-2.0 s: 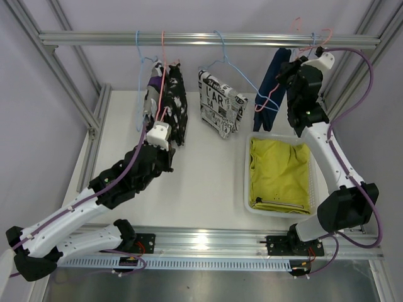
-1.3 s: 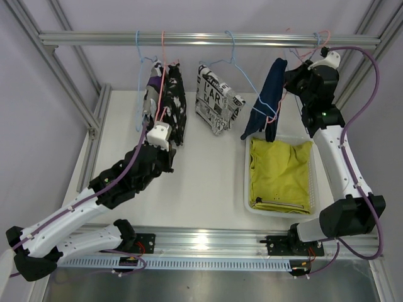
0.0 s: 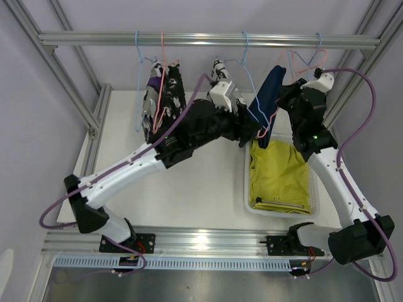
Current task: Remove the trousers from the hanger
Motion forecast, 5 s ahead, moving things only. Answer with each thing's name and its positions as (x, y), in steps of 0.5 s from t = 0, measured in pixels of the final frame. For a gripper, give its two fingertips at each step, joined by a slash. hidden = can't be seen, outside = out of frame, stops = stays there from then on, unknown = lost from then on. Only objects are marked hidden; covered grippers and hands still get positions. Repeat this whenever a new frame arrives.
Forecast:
navy blue trousers: (264, 106) (263, 107) (260, 108) (255, 109) (251, 110) (251, 112) (255, 115) (255, 118) (251, 124) (244, 124) (240, 123)
pink wire hanger: (285, 88) (284, 89) (281, 92) (276, 92) (268, 89) (265, 89) (267, 92) (266, 100) (259, 111) (245, 111) (236, 108)
newspaper-print trousers: (225, 94) (228, 93) (227, 93) (227, 93) (229, 93) (232, 97) (234, 101) (234, 106) (233, 112) stops
robot's left gripper: (244, 120)/(260, 126) (249, 109)/(267, 113) (259, 98)/(269, 99) (264, 100)/(265, 100) (257, 102)/(258, 102) (249, 106)/(249, 106) (224, 112)/(245, 117) (194, 125)/(216, 131) (177, 147)/(198, 157) (175, 148)/(196, 163) (177, 143)/(198, 158)
robot's right gripper: (282, 87)/(282, 87) (280, 90)/(280, 90) (277, 92)/(277, 92) (273, 95)/(273, 95) (263, 87)/(263, 87) (261, 82)/(261, 82) (261, 88)/(261, 88) (262, 96)/(262, 96) (252, 107)/(252, 107) (237, 104)/(237, 104) (232, 100)/(232, 100)

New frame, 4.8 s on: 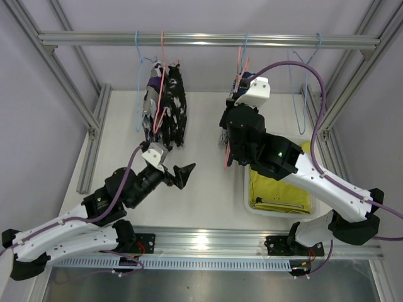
navy blue trousers: (240, 123) (239, 124) (237, 128) (233, 133) (229, 135) (227, 135) (217, 146) (206, 155) (200, 151) (204, 156) (217, 160)
pink wire hanger: (236, 108) (235, 108) (232, 113) (228, 119) (226, 124) (225, 132) (226, 141) (226, 144) (225, 140) (227, 141) (230, 138)
newspaper-print trousers: (230, 112) (229, 112) (228, 112) (229, 111) (232, 110) (234, 108) (234, 105) (234, 102) (234, 99) (236, 101) (237, 103)
light blue wire hanger: (240, 82) (238, 82) (237, 82) (235, 81) (232, 80) (230, 80) (229, 79) (227, 77) (225, 75) (229, 78) (233, 80)
robot's left gripper: (174, 147)/(195, 163) (190, 139)/(212, 155) (200, 135)/(224, 151) (205, 135)/(228, 151) (212, 139)/(221, 145) (217, 143)/(217, 143) (208, 141)/(208, 141) (192, 135)/(192, 135) (180, 132)/(180, 132) (186, 140)/(186, 140) (193, 153)/(194, 154)
robot's right gripper: (231, 102)/(231, 102) (231, 101)/(231, 101) (228, 105)/(228, 105) (221, 110)/(221, 110) (218, 116)/(218, 116) (215, 125)/(215, 125) (221, 133)/(221, 133) (221, 139)/(221, 139) (219, 146)/(219, 146) (218, 143)/(218, 143) (225, 129)/(225, 129)

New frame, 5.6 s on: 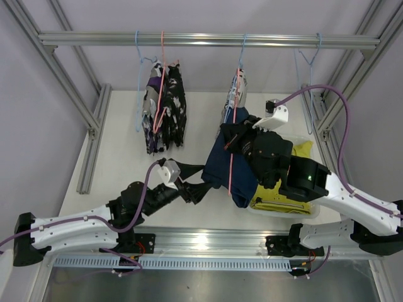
navy blue trousers: (232, 159) (231, 156) (226, 158) (228, 158) (229, 160) (228, 160) (221, 159) (205, 163) (187, 168) (182, 173) (196, 190)
pink wire hanger: (234, 131) (231, 128) (226, 130) (231, 136) (228, 144) (236, 147) (240, 151) (236, 155) (237, 157) (252, 150) (277, 134)
light blue wire hanger: (236, 81) (236, 81) (234, 81) (234, 81) (234, 81) (234, 81) (232, 80) (228, 78) (228, 77) (235, 79) (243, 82)
robot's left gripper: (205, 166)/(215, 181) (221, 185)/(227, 206) (217, 171)/(228, 184) (224, 165)/(228, 169) (231, 164)/(231, 164) (228, 164)/(228, 164) (202, 155)/(202, 155) (193, 149)/(193, 149) (171, 134)/(171, 134) (170, 142)/(170, 142) (184, 170)/(184, 170)
robot's right gripper: (223, 124)/(223, 124) (221, 119)/(221, 119) (216, 123)/(216, 123) (219, 128)/(219, 128) (215, 137)/(215, 137) (220, 140)/(220, 140) (231, 144)/(231, 144) (231, 159)/(231, 159) (235, 165)/(235, 165) (250, 164)/(250, 164) (275, 142)/(275, 142)

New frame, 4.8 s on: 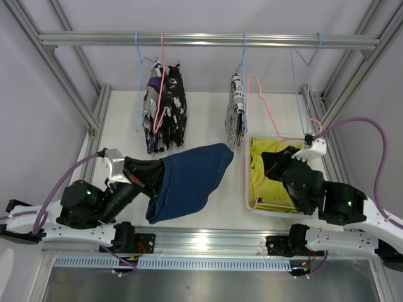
navy blue trousers: (188, 181) (206, 200) (252, 193) (269, 190) (291, 194) (291, 192) (287, 186) (283, 184) (279, 185) (274, 185) (272, 185)
pink wire hanger: (268, 143) (288, 123) (300, 123) (320, 123) (338, 140) (342, 144) (338, 144) (330, 143) (322, 143) (319, 143) (318, 143)
newspaper-print trousers: (236, 110) (234, 108) (232, 109) (236, 108) (232, 109) (234, 109) (232, 108) (227, 104) (221, 106) (215, 116) (215, 111)
light blue wire hanger: (244, 82) (243, 82) (242, 82) (244, 82) (242, 82) (244, 82) (242, 82) (240, 80) (232, 80) (221, 81) (220, 81)
robot's left gripper: (175, 159)/(175, 159) (211, 177)/(211, 177) (260, 165)/(260, 165) (297, 161)/(297, 161) (315, 157)/(315, 157) (313, 154)/(313, 154) (292, 147)/(292, 147) (282, 147)/(282, 147) (263, 146)/(278, 158) (250, 139)/(267, 154) (268, 152)/(272, 157)
robot's right gripper: (263, 152)/(263, 152) (284, 134)/(284, 134) (294, 133)/(294, 133) (310, 131)/(310, 131) (326, 134)/(326, 134) (331, 139)/(331, 139) (326, 140)/(326, 140) (316, 140)/(316, 140) (311, 138)/(311, 138) (308, 139)/(308, 139) (306, 139)/(306, 139)

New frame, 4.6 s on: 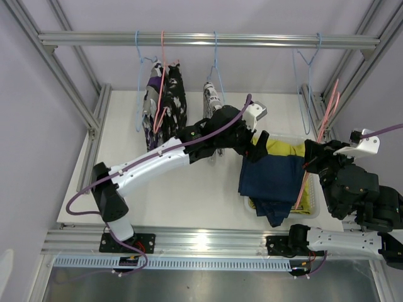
pink wire hanger: (318, 143) (318, 143) (321, 145) (321, 145) (322, 147) (322, 149) (314, 145) (296, 138) (271, 121) (271, 101) (271, 81)
newspaper-print trousers: (213, 118) (215, 108) (211, 104) (214, 112) (212, 111) stops
robot's left gripper: (249, 138)/(266, 153) (272, 163)/(272, 164) (268, 191)/(268, 191) (265, 187)/(265, 187) (278, 192)/(278, 192) (279, 205)/(279, 205) (262, 185)/(262, 185) (208, 167)/(209, 169) (163, 131)/(186, 146) (144, 136)/(170, 144) (138, 134)/(165, 140)
robot's right gripper: (307, 139)/(307, 139) (306, 139)/(306, 139) (310, 141)/(310, 141) (309, 142)/(309, 142) (310, 143)/(310, 143) (312, 145)/(312, 145) (303, 142)/(303, 142) (279, 138)/(279, 138) (263, 116)/(263, 116) (252, 99)/(252, 99) (258, 78)/(258, 78)

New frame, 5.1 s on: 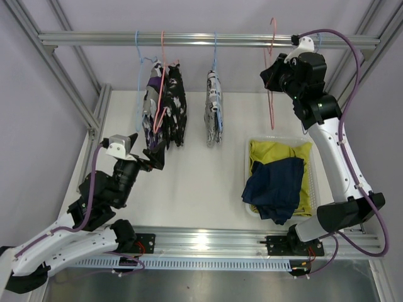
pink wire hanger: (271, 75) (273, 78) (275, 80) (276, 82) stops
robot's right gripper: (263, 74)/(263, 74) (269, 77)/(269, 77) (271, 83)/(272, 83) (268, 92)/(282, 96) (251, 127)/(273, 128) (260, 141)/(287, 144) (265, 153)/(291, 161) (247, 156)/(273, 163) (223, 166)/(250, 169) (199, 162)/(229, 158) (237, 77)/(268, 82)

